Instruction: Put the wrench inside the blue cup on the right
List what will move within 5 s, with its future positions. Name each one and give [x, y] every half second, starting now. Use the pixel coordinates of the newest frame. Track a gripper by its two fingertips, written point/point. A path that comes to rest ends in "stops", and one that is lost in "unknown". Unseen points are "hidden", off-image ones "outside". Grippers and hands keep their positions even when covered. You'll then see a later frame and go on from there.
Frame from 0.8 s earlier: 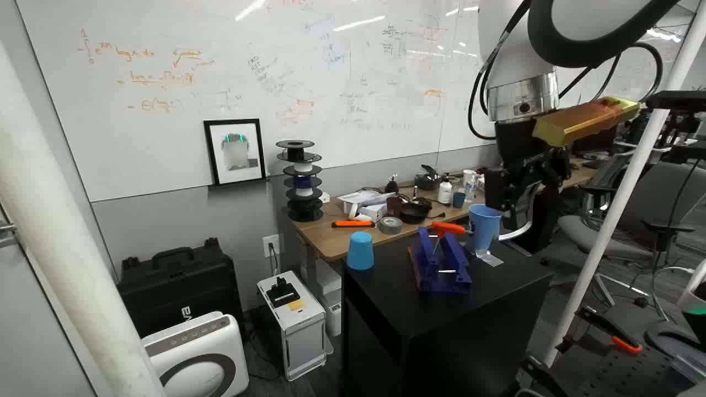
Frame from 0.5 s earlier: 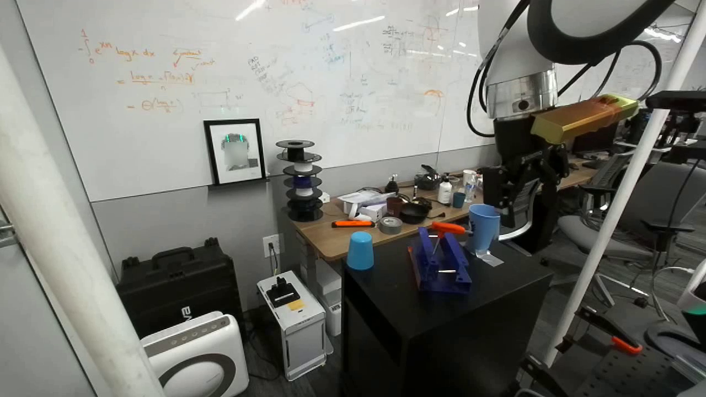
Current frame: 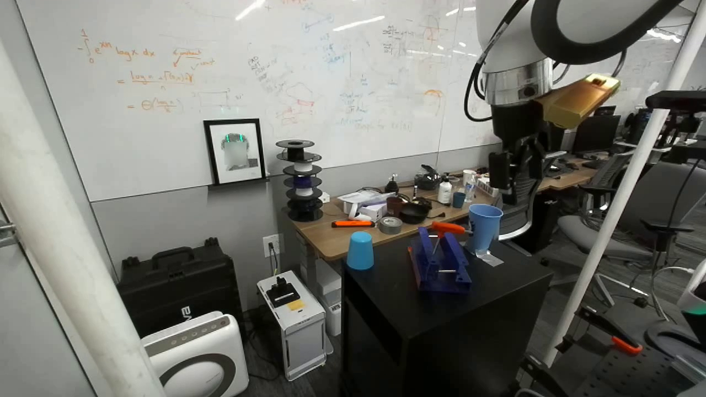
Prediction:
orange T-handle wrench: [446, 233] [446, 233] [446, 233] [446, 233] [446, 233] [447, 233] [448, 231] [454, 218] [480, 197] [506, 176] [520, 167]
gripper: [534, 177]/[510, 202] [482, 170]/[472, 189] [439, 215]/[440, 235] [434, 240]/[450, 259] [440, 223]/[459, 242] [441, 223]/[451, 238] [448, 233]/[450, 238] [452, 215]/[454, 220] [472, 171]/[474, 176] [518, 141]/[517, 146] [522, 167]/[519, 171]

